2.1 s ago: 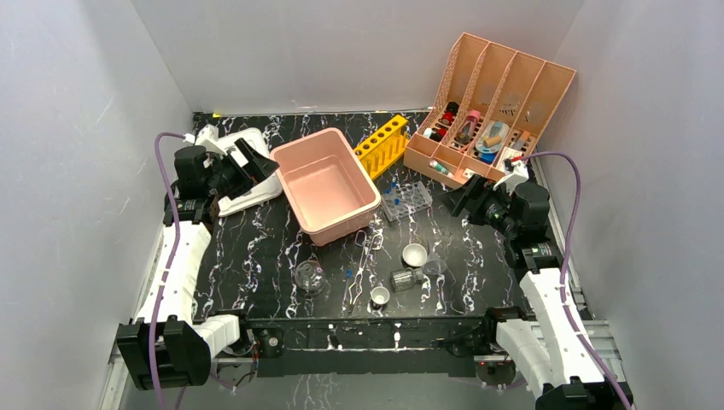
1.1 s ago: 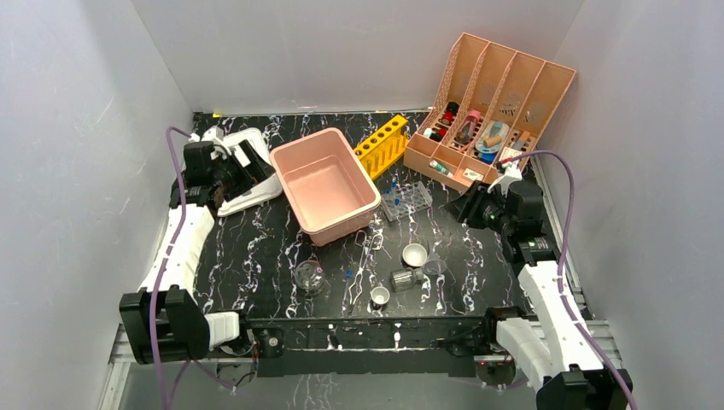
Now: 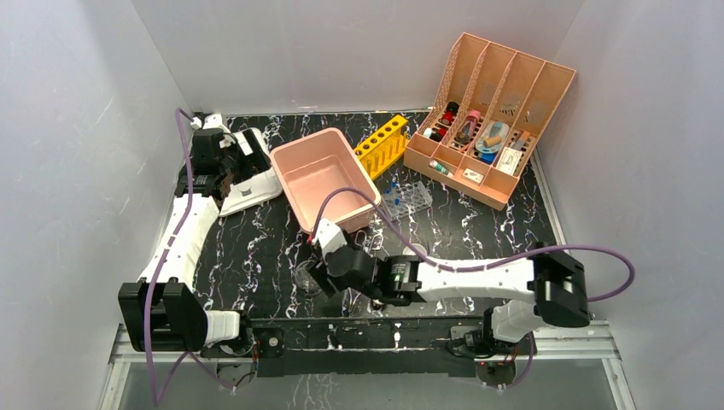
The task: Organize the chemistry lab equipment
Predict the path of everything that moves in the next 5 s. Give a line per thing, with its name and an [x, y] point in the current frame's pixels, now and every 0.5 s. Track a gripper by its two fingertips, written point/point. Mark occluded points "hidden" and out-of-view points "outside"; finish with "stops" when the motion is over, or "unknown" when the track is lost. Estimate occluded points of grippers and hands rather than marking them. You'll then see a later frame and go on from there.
clear round glass flask: [310, 276] [310, 276] hidden hidden hidden [291, 268] [282, 251] [297, 206] [330, 171] [327, 191] [328, 175]
robot's right gripper: [316, 273]/[335, 254] [303, 276]/[320, 256] [296, 275]/[308, 261] [300, 275]/[307, 267] [301, 274]/[307, 267] [296, 270]/[302, 263] [280, 257]/[286, 249] [278, 221]/[284, 213] [323, 162]/[329, 157] [324, 184]/[329, 180] [317, 154]/[323, 150]

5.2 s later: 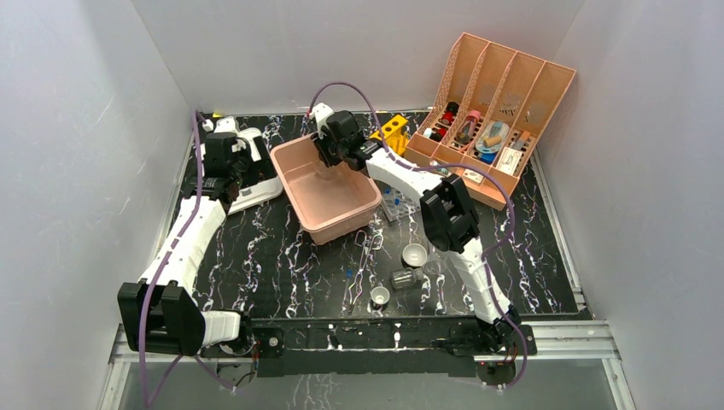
robot's right gripper: [321, 157]/[326, 153] [321, 159]/[326, 155] [315, 169]/[320, 165] [313, 175]/[328, 163] [310, 155]/[328, 139] [389, 177]/[409, 170] [428, 224]/[447, 222] [419, 237]/[427, 236] [414, 249]/[424, 247] [416, 249]/[419, 248] [416, 240]/[417, 240]

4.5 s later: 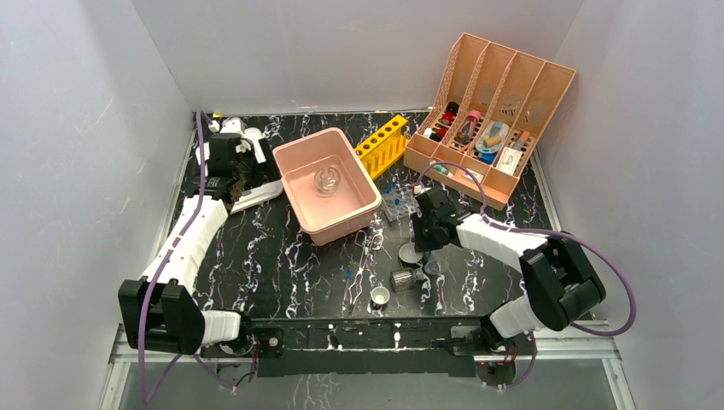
white porcelain dish: [411, 254] [410, 252] [375, 214] [335, 181] [317, 201] [318, 204] [320, 207] [321, 210] [321, 211] hidden [321, 211]
robot's left gripper: [245, 179]/[278, 169] [246, 179]/[279, 169] [245, 179]/[279, 169] [245, 179]/[279, 169] [244, 179]/[277, 169] [244, 180]/[277, 170] [244, 180]/[277, 170] [244, 180]/[277, 170] [244, 178]/[277, 169] [270, 176]/[298, 170] [351, 243]/[380, 255]
robot's right gripper: [416, 249]/[419, 249] [417, 245]/[418, 245] [407, 221]/[408, 221] [374, 181]/[375, 181] [325, 185]/[326, 184] [319, 191]/[320, 191] [322, 203]/[322, 203] [321, 204]/[327, 200] [316, 174]/[323, 169] [368, 165]/[377, 161] [410, 186]/[420, 184]

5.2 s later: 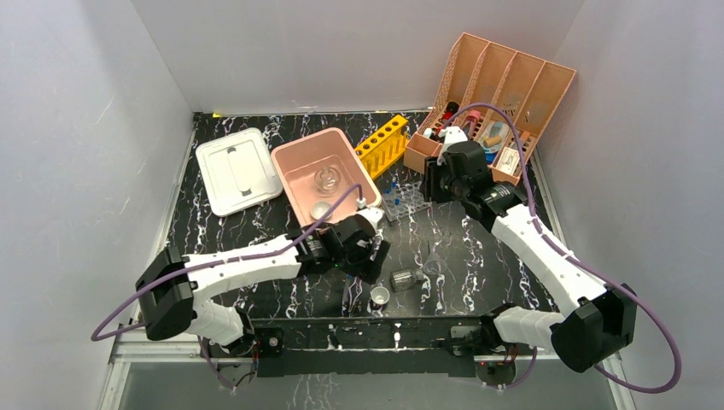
small white crucible: [380, 296] [380, 296] [380, 296] [380, 296] [380, 296] [380, 295] [381, 293] [380, 282] [371, 212] [357, 164] [343, 177]
robot's left gripper: [352, 259]/[378, 272] [357, 265]/[381, 281] [361, 272]/[382, 286] [363, 281]/[382, 295] [366, 287]/[377, 295] [371, 290]/[379, 296] [373, 288]/[376, 290] [380, 274]/[382, 276] [371, 198]/[374, 199] [337, 157]/[340, 157] [332, 186]/[335, 186]

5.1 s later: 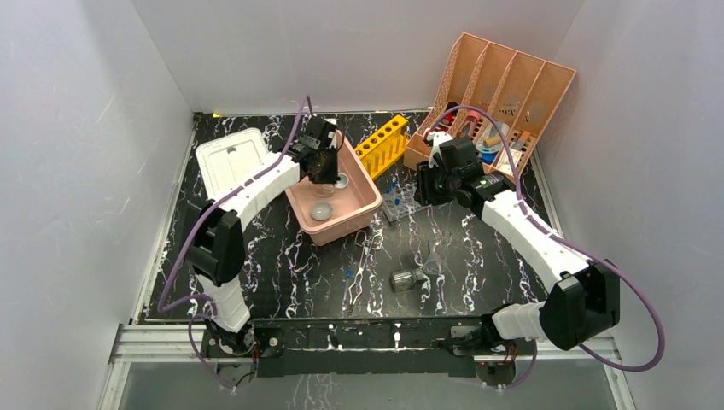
small white crucible: [340, 180] [341, 189] [341, 199] [342, 204] [343, 205] [343, 205] [343, 205] [343, 205] hidden hidden hidden
small clear glass beaker: [406, 279] [406, 279] [406, 279] [406, 279] [406, 279] [406, 279] [406, 279] [406, 279] [405, 278] [403, 273] [398, 265]
robot's left gripper: [331, 181]/[334, 181] [336, 194]/[338, 194] [336, 204]/[338, 203] [335, 204]/[339, 204] [332, 204]/[342, 204] [328, 197]/[342, 197] [322, 183]/[334, 184] [335, 166]/[337, 166] [379, 204]/[381, 204] [386, 236]/[388, 237] [389, 245]/[391, 246]
robot's right gripper: [415, 197]/[424, 195] [415, 197]/[425, 195] [415, 197]/[425, 195] [416, 199]/[426, 197] [416, 200]/[426, 198] [416, 201]/[426, 199] [416, 204]/[426, 202] [418, 242]/[426, 241] [414, 267]/[415, 267] [409, 277]/[411, 277] [406, 276]/[409, 275]

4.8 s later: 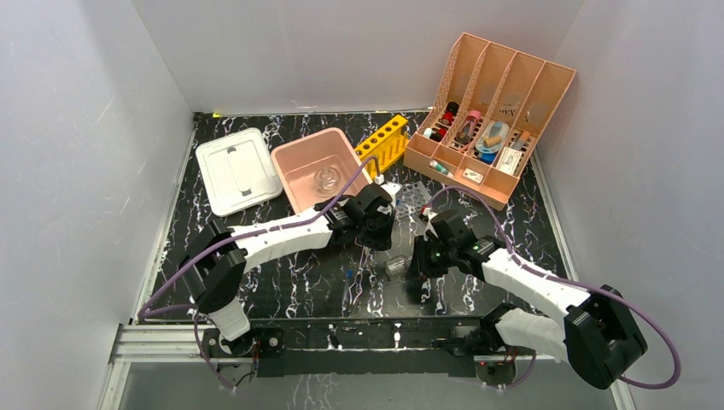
small clear glass beaker: [400, 265] [396, 265] [398, 266] [402, 277] [407, 289] [407, 287] [405, 280] [403, 273] hidden hidden hidden
robot's left gripper: [389, 245]/[391, 246] [382, 251]/[384, 252] [378, 246]/[385, 249] [374, 248]/[382, 251] [374, 248]/[382, 251] [373, 247]/[381, 250] [371, 245]/[383, 250] [381, 242]/[405, 259] [393, 253]/[407, 278] [394, 262]/[406, 287] [397, 274]/[409, 302]
robot's right gripper: [406, 276]/[409, 276] [400, 251]/[412, 249] [401, 253]/[415, 251] [404, 263]/[417, 261] [411, 299]/[411, 299] [414, 322]/[414, 322] [414, 300]/[414, 300] [423, 279]/[423, 279] [432, 257]/[433, 257] [438, 247]/[441, 247] [441, 247]/[444, 248]

